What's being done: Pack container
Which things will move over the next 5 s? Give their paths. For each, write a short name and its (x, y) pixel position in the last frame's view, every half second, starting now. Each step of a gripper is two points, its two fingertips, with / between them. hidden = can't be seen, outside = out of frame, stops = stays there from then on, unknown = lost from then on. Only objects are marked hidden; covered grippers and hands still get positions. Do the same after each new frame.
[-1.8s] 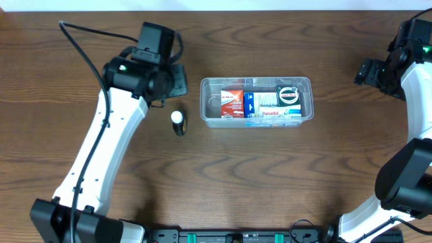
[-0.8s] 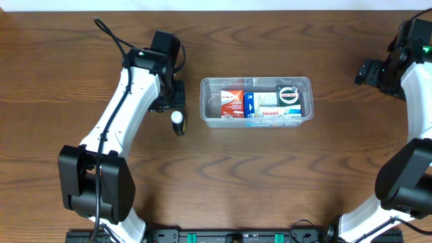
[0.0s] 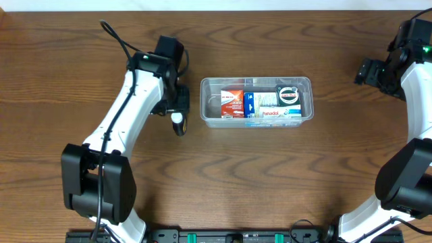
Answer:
small dark bottle with white cap: (178, 124) (178, 124) (178, 124) (178, 124) (178, 124) (178, 122) (179, 116) (179, 106) (184, 80) (192, 79) (202, 84)
robot's left gripper: (162, 109)/(184, 109) (171, 114)/(192, 115) (174, 116)/(191, 117) (173, 118)/(190, 119) (173, 119)/(189, 120) (175, 119)/(186, 120) (177, 119)/(184, 120) (175, 101)/(183, 101) (181, 75)/(188, 75) (186, 76)/(193, 76) (199, 82)/(207, 82)

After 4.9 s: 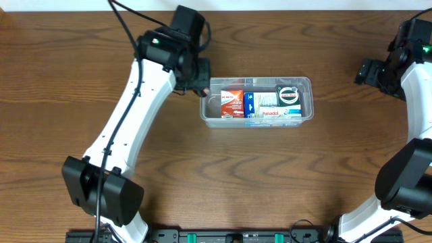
small dark bottle with white cap: (200, 83) (208, 88) (211, 93) (212, 98) stops
robot's left gripper: (195, 81)/(202, 81) (202, 84)/(210, 84) (209, 94)/(217, 94) stops

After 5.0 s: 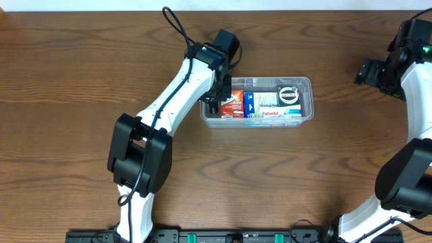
robot's left gripper: (209, 96)/(219, 96) (207, 96)/(221, 96) (199, 86)/(214, 86) (161, 73)/(179, 70) (116, 80)/(148, 69) stops
robot's right gripper: (361, 79)/(395, 91) (361, 79)/(395, 91) (361, 79)/(395, 91) (361, 79)/(395, 91) (361, 79)/(395, 91) (361, 79)/(395, 91) (361, 79)/(395, 91) (337, 58)/(376, 65) (353, 120)/(409, 101) (343, 157)/(390, 143) (326, 128)/(367, 122)

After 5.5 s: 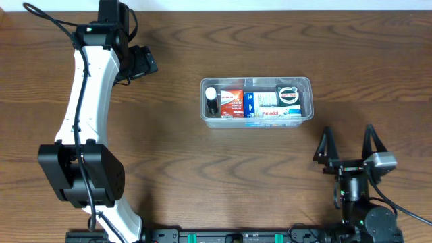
robot's left gripper: (116, 80)/(148, 69) (116, 80)/(148, 69) (116, 80)/(148, 69) (116, 80)/(148, 68) (116, 80)/(148, 69) (122, 70)/(157, 60) (97, 82)/(140, 71) (87, 142)/(125, 127) (96, 135)/(128, 122) (97, 138)/(131, 128) (97, 144)/(131, 134)
robot's right gripper: (327, 127)/(365, 125) (311, 133)/(349, 127) (304, 140)/(340, 133) stops

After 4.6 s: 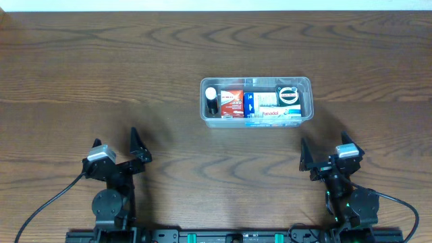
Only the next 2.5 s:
robot's left gripper: (98, 139)/(133, 129) (98, 143)/(133, 134) (107, 139)/(144, 136) stops

